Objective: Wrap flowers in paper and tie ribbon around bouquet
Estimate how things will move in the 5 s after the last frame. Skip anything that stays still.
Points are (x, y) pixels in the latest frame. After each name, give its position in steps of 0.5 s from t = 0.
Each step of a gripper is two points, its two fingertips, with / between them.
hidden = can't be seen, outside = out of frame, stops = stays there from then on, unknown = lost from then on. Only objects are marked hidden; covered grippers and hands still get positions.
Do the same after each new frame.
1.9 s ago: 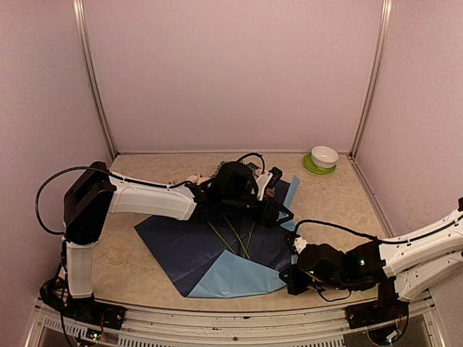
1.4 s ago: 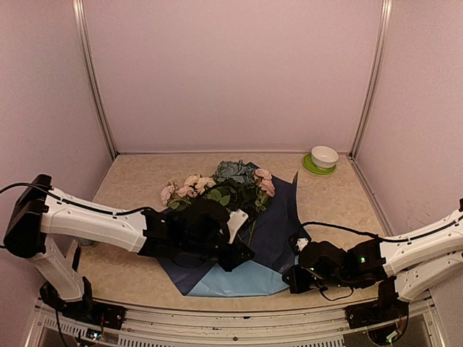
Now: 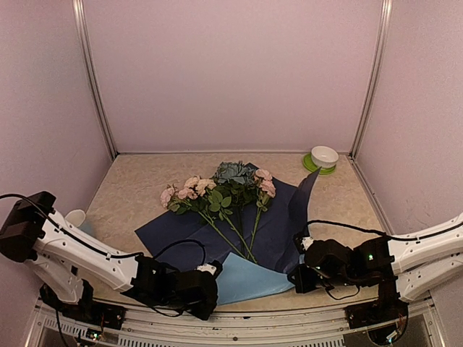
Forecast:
blue wrapping paper: (228, 236) (231, 238) (227, 237) (224, 235) (225, 234) (222, 234) (216, 234) stops
robot's left gripper: (211, 307)/(212, 307) (192, 310)/(193, 310) (255, 271)/(257, 272) (269, 270)/(271, 271) (271, 269)/(273, 270) (270, 267)/(272, 268) (268, 265)/(272, 267) (236, 245)/(253, 252) (216, 218)/(237, 219) (230, 232)/(244, 229) (246, 227)/(253, 223)
robot's right gripper: (289, 277)/(289, 277) (295, 280)/(295, 280) (295, 277)/(295, 277) (293, 274)/(294, 274) (288, 282)/(302, 278) (281, 275)/(281, 275) (266, 284)/(271, 279) (248, 292)/(254, 286) stops

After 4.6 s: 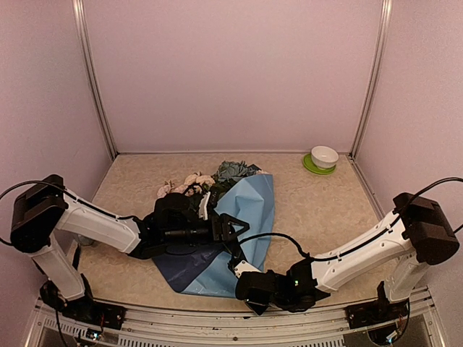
robot's left gripper: (238, 230)/(248, 226) (248, 227)/(258, 226) (242, 230)/(247, 229) (231, 239)/(231, 239) (227, 250)/(227, 250) (228, 250)/(228, 250) (226, 246)/(226, 246) (224, 251)/(224, 251) stops
robot's right gripper: (248, 293)/(253, 287) (248, 293)/(253, 287) (248, 293)/(253, 287) (251, 297)/(266, 277) (252, 316)/(262, 283) (262, 272)/(264, 270) (253, 296)/(253, 296) (266, 278)/(272, 275) (267, 273)/(273, 271) (274, 271)/(277, 270) (269, 255)/(271, 254)

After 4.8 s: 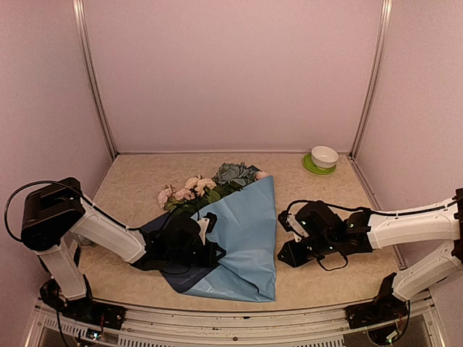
robot's left gripper: (225, 253)/(225, 253) (226, 253)/(226, 253) (227, 253)/(227, 253) (226, 253)/(226, 253) (224, 250)/(224, 250) (223, 250)/(223, 250) (220, 248)/(225, 249) (217, 256)/(222, 259) (215, 289)/(216, 289) (195, 303)/(196, 303) (167, 293)/(183, 290)
robot's right gripper: (278, 258)/(282, 257) (270, 259)/(270, 259) (275, 255)/(275, 255) (251, 295)/(251, 295) (246, 304)/(246, 304) (236, 285)/(237, 284) (236, 282)/(237, 281) (233, 280)/(234, 279) stops

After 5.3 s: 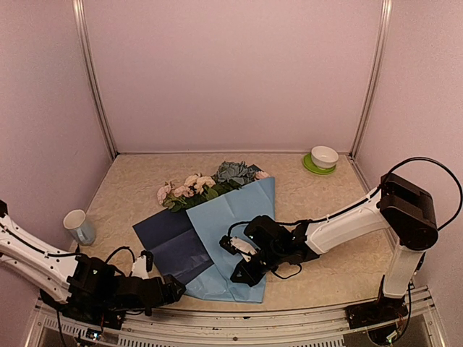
blue wrapping paper: (215, 238) (215, 238) (215, 238) (219, 237) (228, 235) (234, 233) stops
robot's left gripper: (161, 296)/(185, 288) (173, 296)/(191, 286) (184, 290)/(187, 288) (198, 281)/(198, 281) (221, 269)/(221, 269) (238, 268)/(238, 268) (242, 280)/(242, 280) (246, 288)/(246, 288) (246, 288)/(246, 288) (254, 286)/(263, 295) (242, 261)/(242, 261)
robot's right gripper: (232, 280)/(233, 280) (232, 280)/(233, 280) (233, 280)/(233, 280) (233, 279)/(233, 279) (233, 278)/(233, 278) (235, 272)/(236, 271) (255, 240)/(256, 239) (237, 219)/(258, 212) (241, 231)/(249, 229) (249, 228)/(249, 228) (249, 227)/(249, 227)

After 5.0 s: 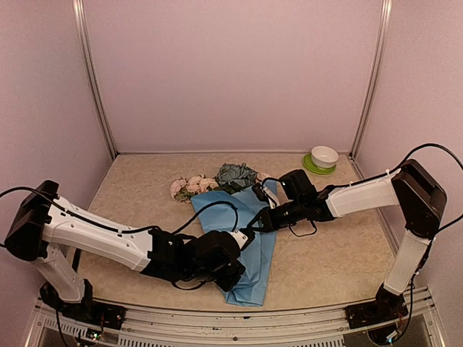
robot's left gripper: (242, 269)/(242, 269) (248, 299)/(248, 299) (251, 269)/(265, 285) (242, 283)/(247, 289) (247, 300)/(247, 300) (252, 267)/(255, 269) (251, 282)/(253, 284) (253, 284)/(254, 286) (253, 284)/(255, 286) (249, 279)/(256, 288) (201, 209)/(216, 215)
robot's right gripper: (249, 227)/(249, 227) (247, 221)/(248, 221) (246, 218)/(247, 218) (246, 218)/(247, 218) (245, 216)/(245, 216) (247, 219)/(247, 219) (247, 219)/(252, 219) (265, 247)/(283, 245) (263, 266)/(272, 269) (262, 271)/(262, 271) (264, 274)/(264, 274)

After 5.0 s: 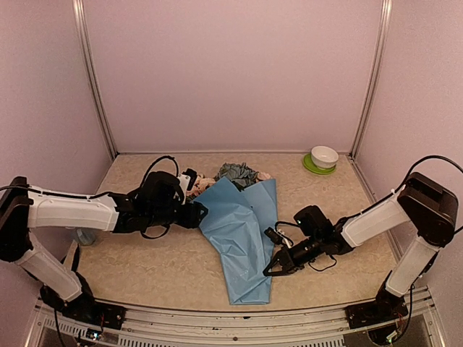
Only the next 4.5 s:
blue wrapping paper: (238, 232) (241, 234) (242, 235) (242, 236) stops
bunch of artificial flowers: (226, 200) (228, 203) (228, 204) (229, 204) (232, 202) (235, 202) stops
robot's left gripper: (192, 207)/(208, 212) (178, 222)/(194, 218) (194, 225)/(205, 216) (198, 218)/(198, 218) (198, 209)/(198, 209) (205, 207)/(205, 207) stops
robot's right gripper: (264, 274)/(264, 274) (270, 276)/(270, 276) (271, 277)/(271, 277) (272, 279)/(272, 279) (272, 282)/(272, 282) (269, 281)/(271, 281) (266, 274)/(276, 272) (278, 255)/(292, 250) (259, 281)/(268, 274) (257, 275)/(258, 275)

